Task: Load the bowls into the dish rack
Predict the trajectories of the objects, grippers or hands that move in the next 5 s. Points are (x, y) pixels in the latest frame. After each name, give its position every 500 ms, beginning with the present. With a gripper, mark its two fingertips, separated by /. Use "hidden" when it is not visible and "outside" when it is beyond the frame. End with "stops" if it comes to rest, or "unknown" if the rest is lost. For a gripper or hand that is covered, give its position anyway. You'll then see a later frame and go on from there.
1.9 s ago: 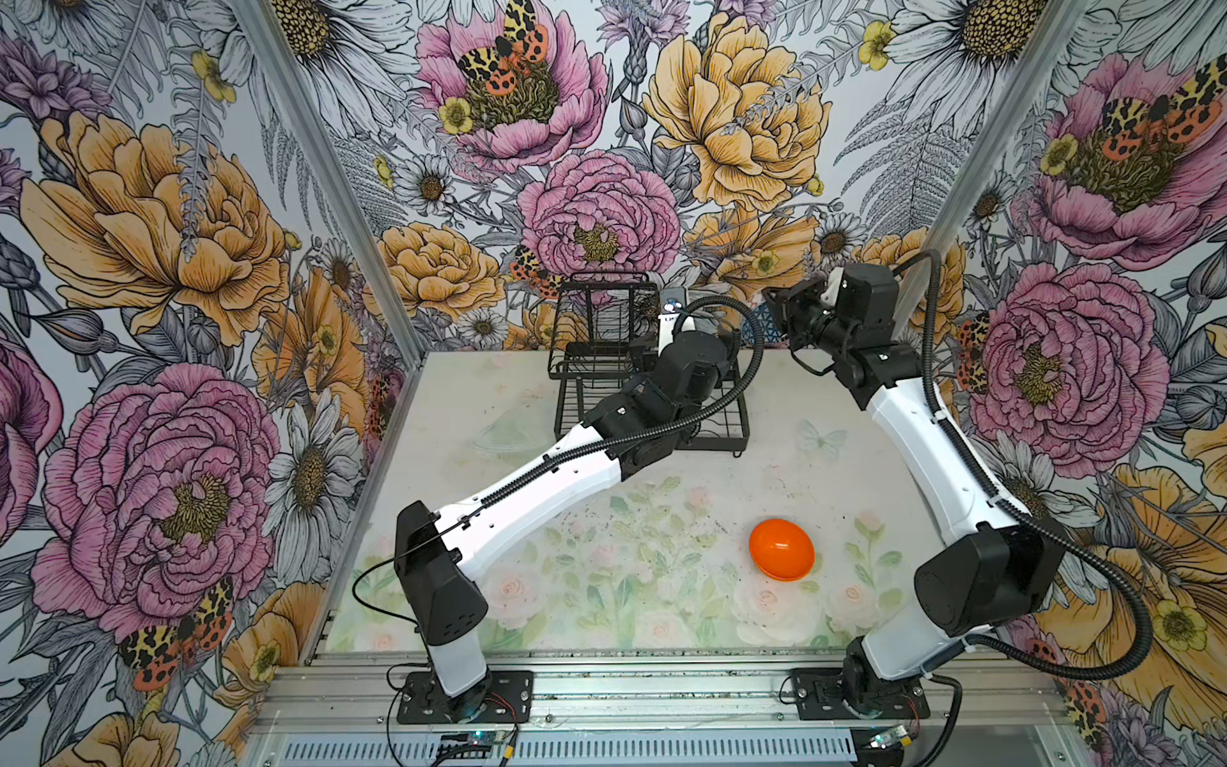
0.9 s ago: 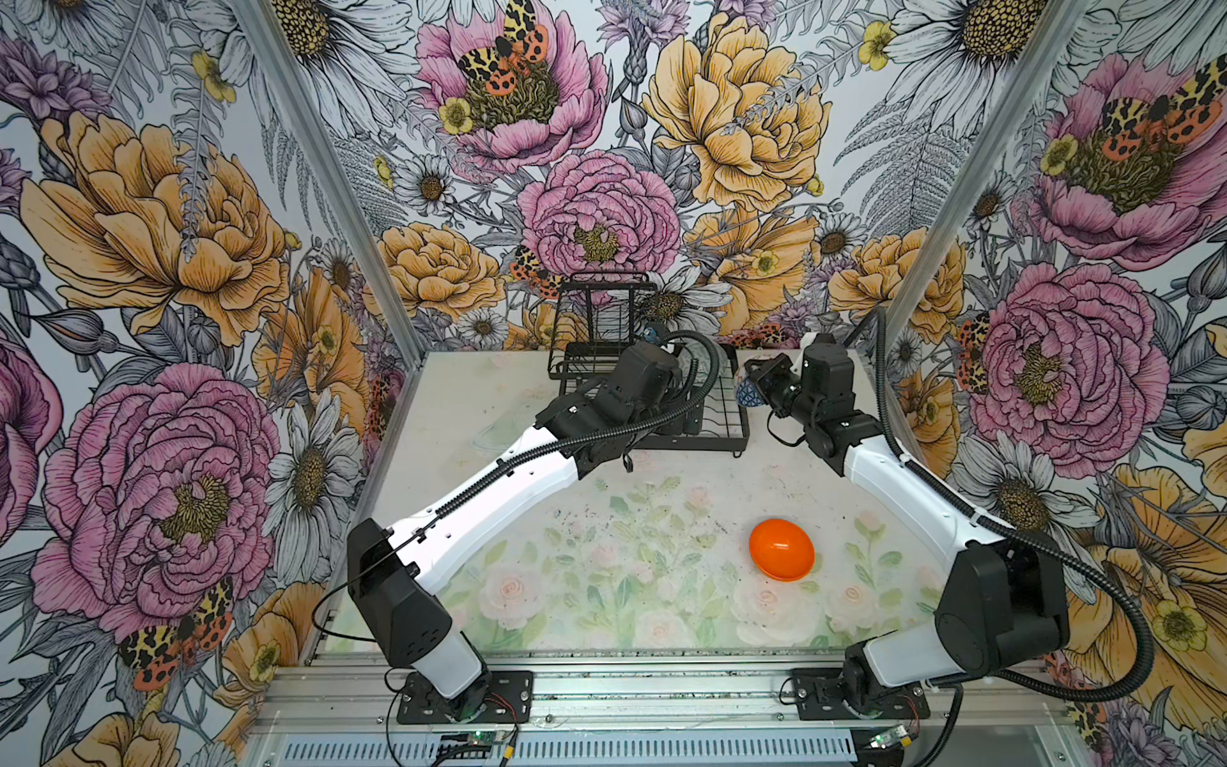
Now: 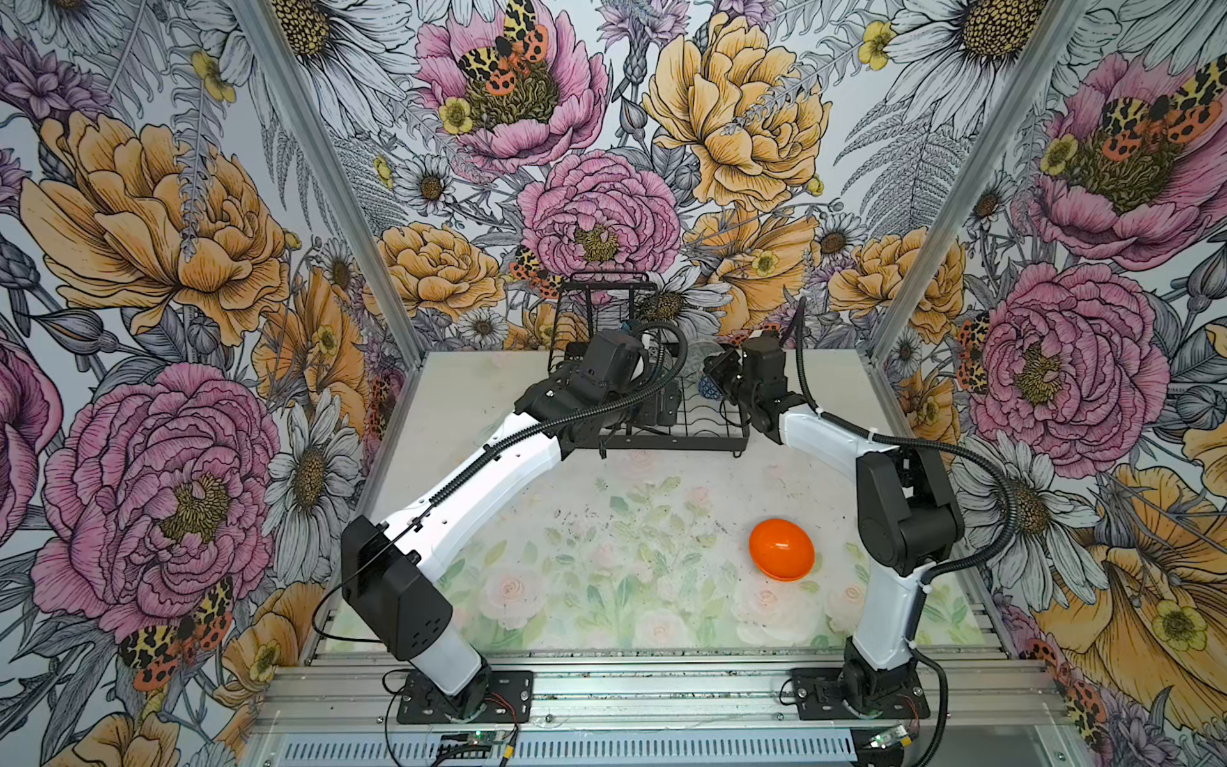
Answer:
right gripper: (707, 360)/(715, 376) (694, 360)/(702, 376) (688, 360)/(696, 376) (686, 363)/(694, 377) (685, 365)/(693, 378) (686, 366)/(694, 380) (686, 369)/(694, 382) stops

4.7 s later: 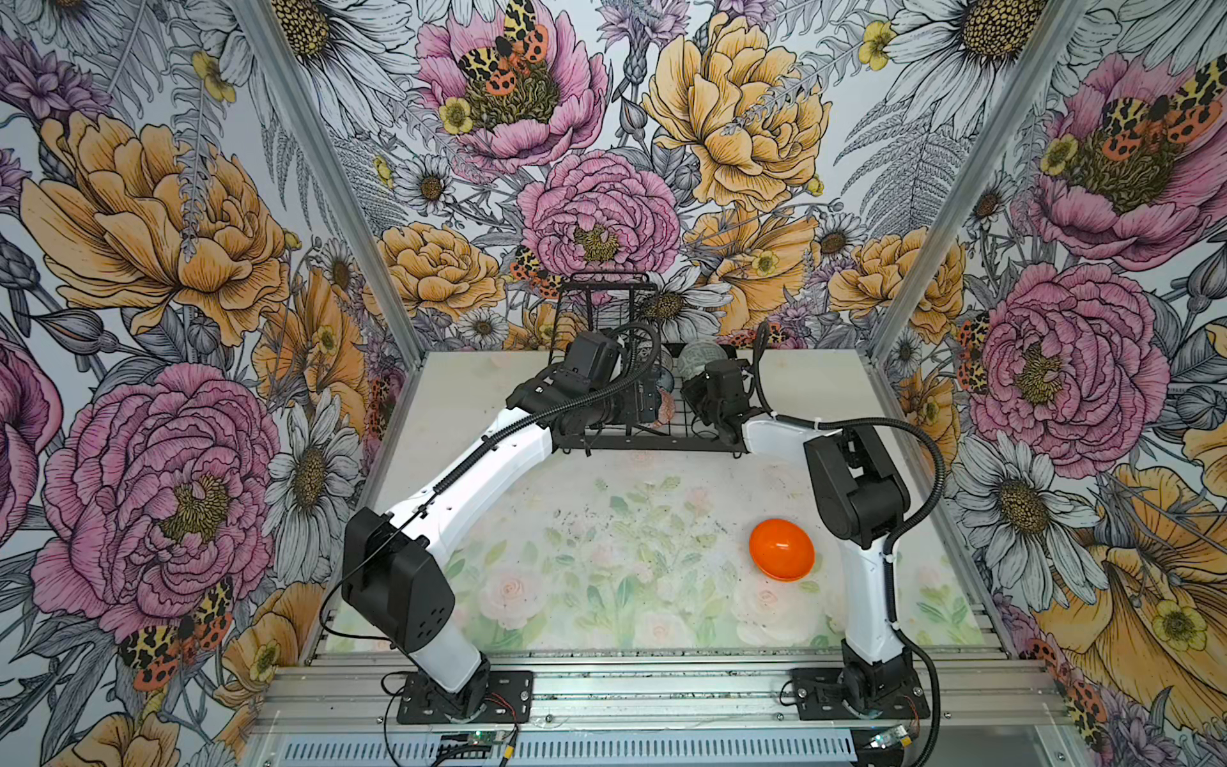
left gripper: (658, 387)/(656, 420) (658, 387)/(656, 420) (658, 387)/(656, 420) (658, 387)/(656, 420) (659, 386)/(657, 418) (660, 385)/(658, 416) (663, 385)/(661, 416) (666, 385)/(665, 416) (668, 384)/(667, 415) (679, 392)/(678, 423) (730, 420)/(727, 453)
right gripper: (683, 380)/(690, 393) (683, 376)/(690, 389) (681, 374)/(689, 388) (684, 369)/(691, 383) (687, 366)/(695, 381) (691, 364)/(699, 380) (693, 362)/(703, 382) (695, 361)/(707, 383) (700, 355)/(713, 380) (715, 355)/(729, 380) (748, 389)/(765, 410)

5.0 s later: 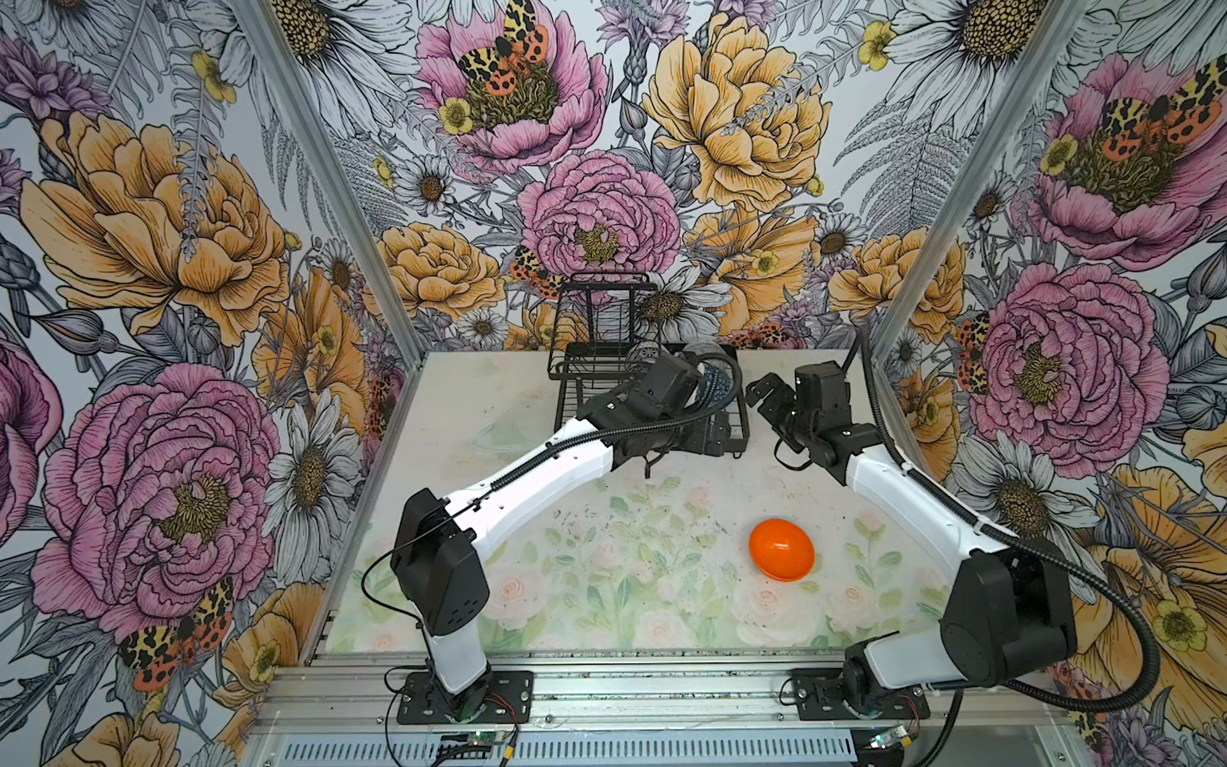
orange bowl: (780, 548) (780, 548) (780, 548) (780, 548) (776, 548) (763, 542) (744, 531) stops
left gripper: (730, 420)/(727, 453) (752, 433)/(746, 470) (744, 470)/(740, 506) (714, 484)/(710, 519) (689, 479)/(685, 513) (674, 477)/(669, 510) (666, 477)/(661, 510) (632, 472)/(628, 504) (628, 471)/(624, 502) (639, 476)/(634, 506) (646, 480)/(640, 510)
right gripper: (748, 389)/(765, 410) (763, 447)/(778, 472) (752, 493)/(769, 518) (740, 517)/(758, 540) (726, 527)/(748, 546) (711, 522)/(734, 540) (694, 507)/(717, 526) (660, 488)/(682, 507) (683, 491)/(705, 512) (743, 518)/(749, 538) (767, 534)/(764, 554)

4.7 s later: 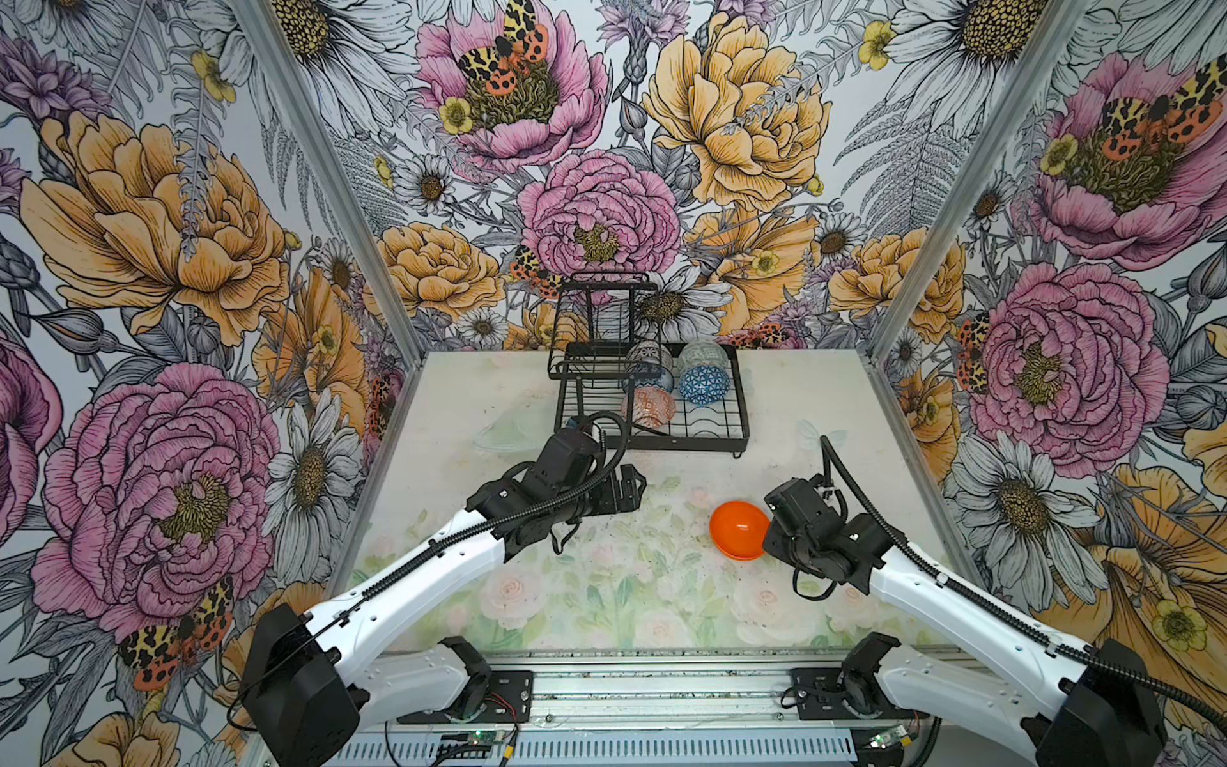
orange bowl: (740, 529) (740, 529) (740, 529) (734, 528) (727, 521) (718, 496) (703, 462) (692, 466) (679, 469) (670, 461) (653, 434)
left gripper: (644, 477)/(638, 508) (648, 481)/(640, 512) (658, 481)/(652, 510) (670, 487)/(664, 513) (678, 495)/(670, 517) (686, 488)/(680, 506) (690, 465)/(688, 483) (676, 465)/(674, 482) (660, 469)/(661, 484) (650, 464)/(652, 476) (634, 442)/(637, 452)
right gripper: (769, 531)/(767, 550) (765, 537)/(761, 556) (761, 527)/(757, 545) (751, 528)/(748, 542) (743, 520)/(738, 533) (736, 498)/(731, 511) (722, 468)/(718, 481) (712, 472)/(708, 485) (699, 474)/(696, 489) (690, 464)/(696, 484) (692, 429)/(713, 439)

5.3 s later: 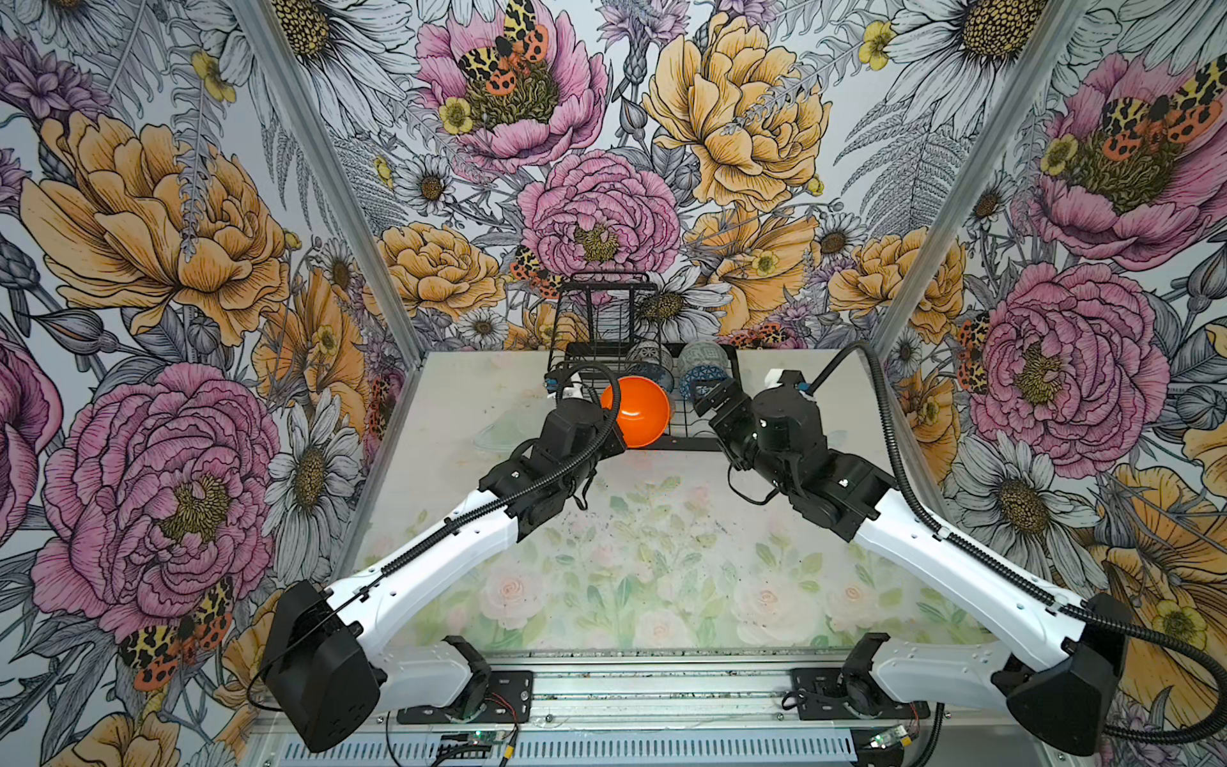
orange bowl: (635, 410) (592, 353) (586, 330) (594, 328) (591, 328) (594, 332) (598, 334) (609, 326) (630, 326) (693, 342) (725, 359)
left gripper: (617, 424)/(623, 431) (577, 374)/(585, 378) (573, 354)/(582, 358) (583, 353)/(593, 357) (585, 355)/(595, 359) (588, 358)/(598, 362) (589, 360)/(609, 366) (580, 362)/(610, 372) (566, 383)/(599, 394) (583, 382)/(614, 395) (613, 378)/(639, 396)
right gripper: (698, 399)/(723, 389) (654, 322)/(683, 303) (616, 291)/(648, 268) (598, 311)/(623, 277) (597, 313)/(608, 300) (600, 316)/(608, 306) (604, 318)/(611, 309) (615, 311)/(622, 302) (633, 311)/(639, 299) (695, 331)/(700, 320) (727, 353)/(733, 342)

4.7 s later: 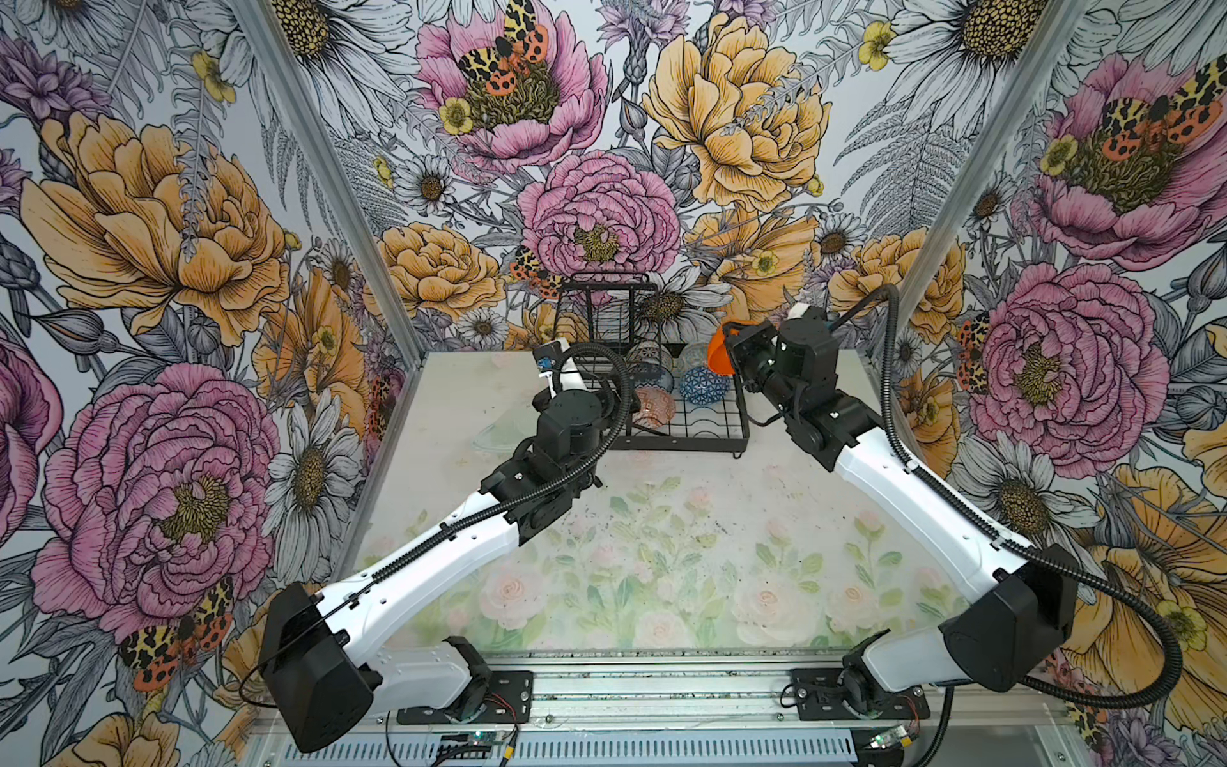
orange bowl: (727, 351) (723, 366) (720, 381) (715, 394) (708, 402) (706, 399) (705, 402) (703, 405) stops
left gripper: (594, 380)/(625, 393) (629, 377)/(650, 399) (657, 376)/(671, 404) (669, 381)/(676, 412) (674, 389)/(678, 420) stops
right gripper: (729, 343)/(734, 332) (725, 362)/(731, 351) (721, 379)/(727, 368) (716, 392)/(721, 381) (709, 400)/(715, 388) (704, 398)/(709, 386) (703, 402)/(709, 390) stops

